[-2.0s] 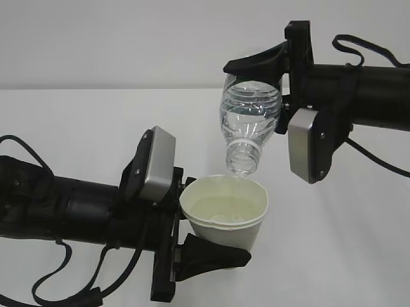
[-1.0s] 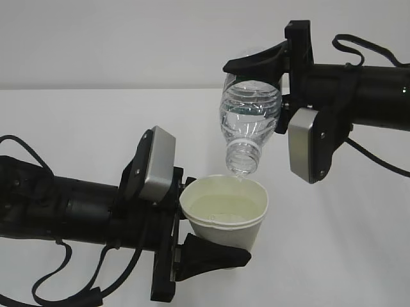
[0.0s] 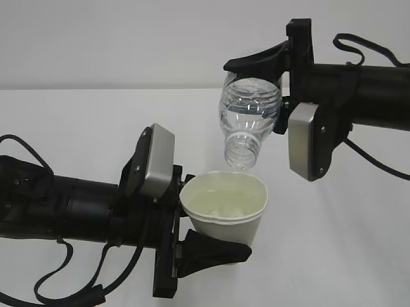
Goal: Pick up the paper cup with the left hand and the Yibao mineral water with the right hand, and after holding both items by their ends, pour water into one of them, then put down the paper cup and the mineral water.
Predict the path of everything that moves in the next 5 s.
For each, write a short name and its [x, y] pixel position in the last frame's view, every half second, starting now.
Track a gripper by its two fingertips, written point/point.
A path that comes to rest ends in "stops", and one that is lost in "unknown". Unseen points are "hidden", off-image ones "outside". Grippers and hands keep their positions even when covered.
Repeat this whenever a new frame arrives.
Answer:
clear water bottle with green label: [250, 107] [250, 100] [250, 93] [252, 79] [256, 61] [260, 45] [262, 36] [264, 31] [266, 28] [268, 28] [271, 28]
robot's right gripper: [235, 97]/[231, 65] [234, 98]/[232, 64] [234, 92]/[234, 57] [233, 82]/[238, 45] [236, 70]/[245, 33] [238, 63]/[250, 27] [238, 60]/[252, 26] [239, 58]/[254, 25] [240, 61]/[256, 30] stops

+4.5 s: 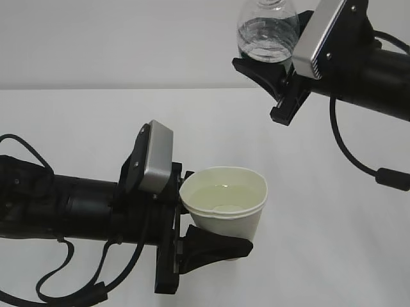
clear water bottle with green label: [268, 28] [271, 28] [274, 27] [277, 27] [279, 27] [282, 27] [289, 29] [299, 32] [310, 34] [316, 35] [325, 36]
robot's right gripper: [241, 61]/[257, 32] [241, 59]/[258, 32] [243, 60]/[262, 35] [246, 58]/[265, 35] [246, 56]/[265, 36] [249, 56]/[269, 39] [256, 56]/[277, 42] [269, 60]/[291, 49] [280, 60]/[304, 50] [288, 61]/[313, 51] [300, 57]/[326, 48]

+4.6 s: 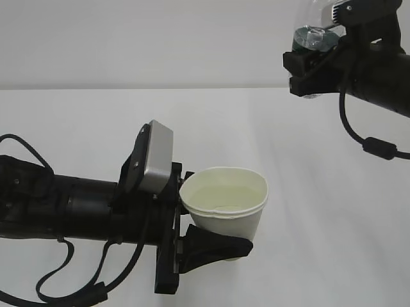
clear water bottle with green label: [317, 36] [327, 37] [337, 38] [347, 38] [361, 39] [370, 41] [382, 42] [388, 45] [385, 50] [379, 55] [368, 62]
robot's right gripper: [290, 61]/[314, 51] [302, 57]/[328, 48] [308, 62]/[335, 53] [324, 61]/[351, 54] [336, 62]/[363, 56] [342, 64]/[369, 59] [358, 65]/[387, 60] [365, 66]/[393, 62] [362, 72]/[388, 68] [351, 87]/[376, 83] [337, 92]/[360, 88]

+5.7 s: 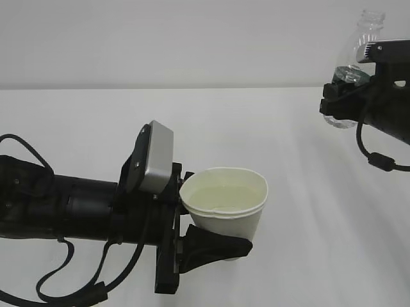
white paper cup: [224, 210] [224, 210] [224, 207] [224, 205] [224, 204] [224, 204] [224, 203] [223, 202] [223, 202] [223, 201] [222, 198]
clear water bottle with green label: [353, 73] [349, 82] [346, 90] [342, 98] [339, 107] [336, 116] [333, 124] [334, 123] [335, 122] [334, 126] [335, 126]
robot's left gripper: [244, 213]/[249, 246] [244, 213]/[249, 246] [244, 211]/[250, 243] [243, 208]/[250, 241] [243, 207]/[250, 239] [243, 206]/[250, 238] [243, 206]/[250, 237] [243, 205]/[250, 236] [243, 205]/[250, 236] [243, 204]/[250, 235] [242, 201]/[250, 232]
robot's right gripper: [328, 92]/[350, 90] [325, 101]/[347, 99] [324, 106]/[345, 103] [320, 114]/[341, 111] [316, 126]/[336, 123] [314, 134]/[334, 131] [313, 139]/[332, 136] [312, 139]/[331, 136] [313, 139]/[332, 136] [313, 137]/[332, 134] [314, 134]/[333, 132]

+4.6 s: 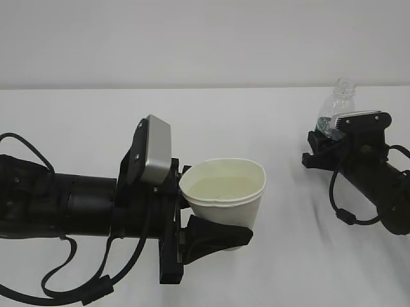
white paper cup: [223, 201] [222, 198] [222, 198] [222, 196] [221, 194] [221, 193] [219, 187] [218, 185] stops
clear water bottle with green label: [334, 127] [335, 125] [335, 125] [336, 128] [337, 130] [338, 132] [339, 138] [341, 141] stops
robot's left gripper: [243, 204]/[250, 235] [242, 201]/[250, 232] [242, 201]/[250, 231] [242, 200]/[250, 231] [242, 200]/[250, 230] [241, 196]/[250, 225] [236, 190]/[246, 216] [235, 188]/[246, 214] stops
robot's right gripper: [313, 137]/[332, 134] [314, 134]/[333, 132] [314, 134]/[333, 132] [310, 135]/[336, 131] [311, 139]/[337, 135] [314, 139]/[342, 135] [318, 138]/[348, 133] [322, 141]/[352, 137] [319, 144]/[355, 139] [327, 146]/[364, 142] [333, 154]/[372, 151]

